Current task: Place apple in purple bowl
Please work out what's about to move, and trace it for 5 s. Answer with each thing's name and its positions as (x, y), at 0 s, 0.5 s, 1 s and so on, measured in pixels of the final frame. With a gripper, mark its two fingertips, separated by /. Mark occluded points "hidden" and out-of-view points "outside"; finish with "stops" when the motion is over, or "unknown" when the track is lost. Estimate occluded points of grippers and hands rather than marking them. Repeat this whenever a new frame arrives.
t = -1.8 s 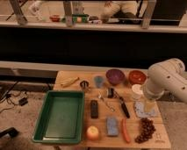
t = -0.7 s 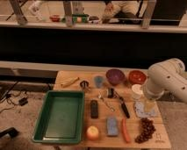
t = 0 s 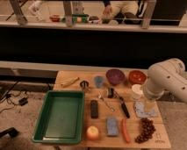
robot's right gripper: (146, 110)/(141, 89) (146, 110)/(141, 89) (146, 110)/(141, 89) (146, 110)/(141, 89) (145, 112)/(139, 91) (132, 123)/(126, 100) (128, 130)/(120, 106) (121, 136)/(112, 112) (113, 139)/(104, 115) (107, 142)/(99, 118) (106, 145)/(98, 121)

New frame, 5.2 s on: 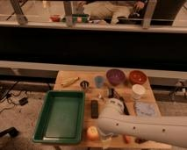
red-yellow apple: (93, 133) (93, 133) (93, 133) (93, 133) hidden (93, 133) (93, 133) (93, 132) (94, 132) (96, 132) (97, 131)
robot's right gripper: (104, 146)/(96, 122) (105, 146)/(96, 122) (100, 148)/(91, 124) (97, 148)/(88, 125) (93, 148)/(83, 125) (92, 144)/(83, 122) (92, 140)/(86, 123) (92, 135)/(89, 126) (94, 134)/(91, 125) (94, 134)/(91, 125) (94, 131)/(92, 127)

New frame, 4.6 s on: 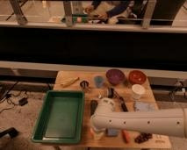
red-yellow apple: (96, 132) (97, 131) (97, 129) (95, 125) (92, 122) (92, 122) (92, 122) (92, 122) (93, 118) (94, 111) (97, 100)
robot's right gripper: (94, 134)/(91, 125) (94, 131)/(93, 127) (95, 128)/(94, 124) (93, 125)/(92, 121) (92, 121)/(91, 117) (91, 121)/(90, 117) (91, 121)/(90, 117) (92, 121)/(90, 117) (92, 119)/(91, 115) (93, 109)/(92, 106) (97, 93)/(96, 90)

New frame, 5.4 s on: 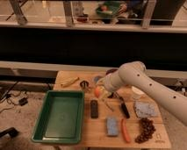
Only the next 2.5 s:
red-yellow apple: (100, 92) (100, 92) (99, 83) (103, 79) (107, 75) (110, 72)
robot's right gripper: (98, 91)/(97, 87) (98, 91)/(98, 87) (98, 83)/(97, 80) (103, 75)/(103, 72) (107, 72)/(107, 69) (108, 70)/(108, 67)

